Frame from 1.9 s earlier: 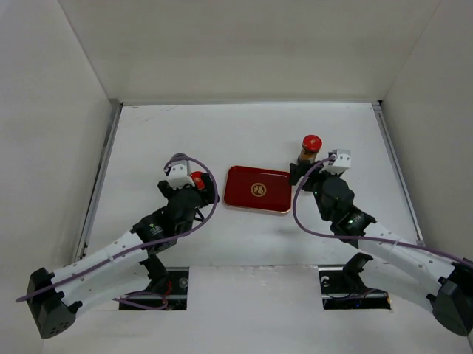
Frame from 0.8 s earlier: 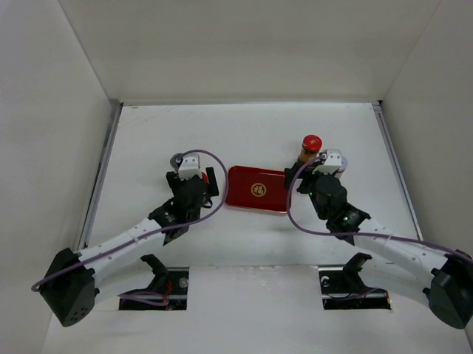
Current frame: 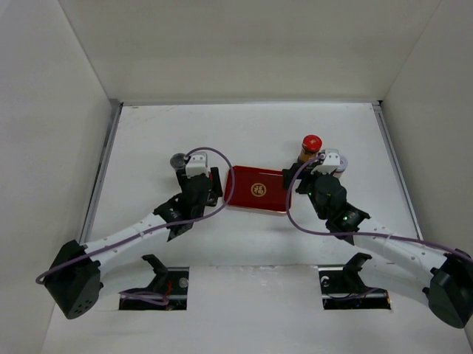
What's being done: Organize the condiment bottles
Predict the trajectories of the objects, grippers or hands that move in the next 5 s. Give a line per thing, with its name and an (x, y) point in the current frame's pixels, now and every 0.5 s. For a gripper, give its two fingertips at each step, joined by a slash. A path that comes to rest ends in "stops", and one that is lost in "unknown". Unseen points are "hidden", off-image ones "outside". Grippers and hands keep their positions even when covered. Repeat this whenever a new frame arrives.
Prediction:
red-lidded dark sauce jar: (207, 189) (233, 168) (239, 167) stops
robot's left gripper: (196, 179)/(216, 178) (225, 163)/(243, 164) (231, 160)/(249, 161) (231, 155)/(254, 157) (194, 144)/(221, 140) (168, 159)/(193, 150) (165, 162)/(188, 151) (161, 168)/(184, 156) (168, 166)/(183, 159) (196, 169)/(213, 165) (224, 181)/(241, 182)

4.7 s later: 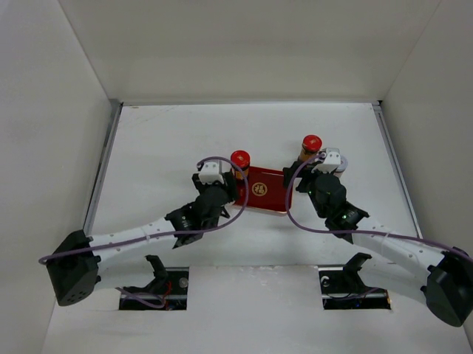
black-capped white bottle: hidden hidden hidden (310, 179) (310, 179) (298, 176) (274, 171) (262, 173) stops
white-lidded spice jar: (336, 169) (336, 169) (336, 169) hidden hidden (336, 169) (336, 169) (336, 169) (336, 169) (336, 169) (322, 171)
robot's left gripper: (215, 178)/(233, 178) (228, 177)/(245, 179) (231, 177)/(248, 179) (226, 174)/(252, 175) (204, 172)/(231, 171) (181, 185)/(207, 180) (177, 186)/(202, 179) (177, 186)/(203, 180) stops
robot's right gripper: (284, 168)/(308, 168) (284, 168)/(308, 168) (289, 168)/(305, 168) (299, 166)/(324, 170) (302, 169)/(326, 174) (307, 168)/(323, 171) (263, 157)/(280, 157) (253, 160)/(277, 159) (326, 147)/(350, 158) (330, 158)/(351, 168) (322, 167)/(339, 173)

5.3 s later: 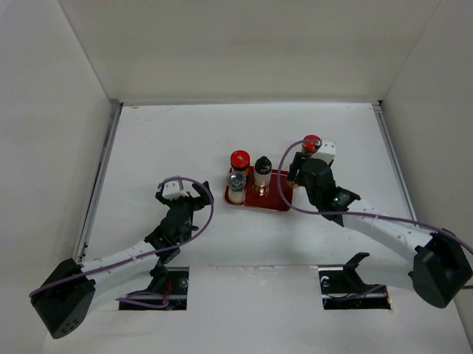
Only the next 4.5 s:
white-lidded spice jar: (298, 176) (284, 176) (282, 176) (282, 176) (282, 176) hidden hidden hidden (282, 176) (282, 176)
red-lidded amber sauce jar: (310, 151) (310, 151) (310, 151) (310, 151) (306, 154) (285, 170) (269, 181) (266, 184) stops
robot's right gripper: (292, 165)/(310, 167) (275, 168)/(293, 169) (288, 144)/(312, 149) (299, 139)/(323, 144) (305, 151)/(324, 154) (279, 161)/(300, 159) (257, 178)/(277, 175) (255, 177)/(279, 174) (311, 149)/(334, 158) (329, 163)/(348, 177)

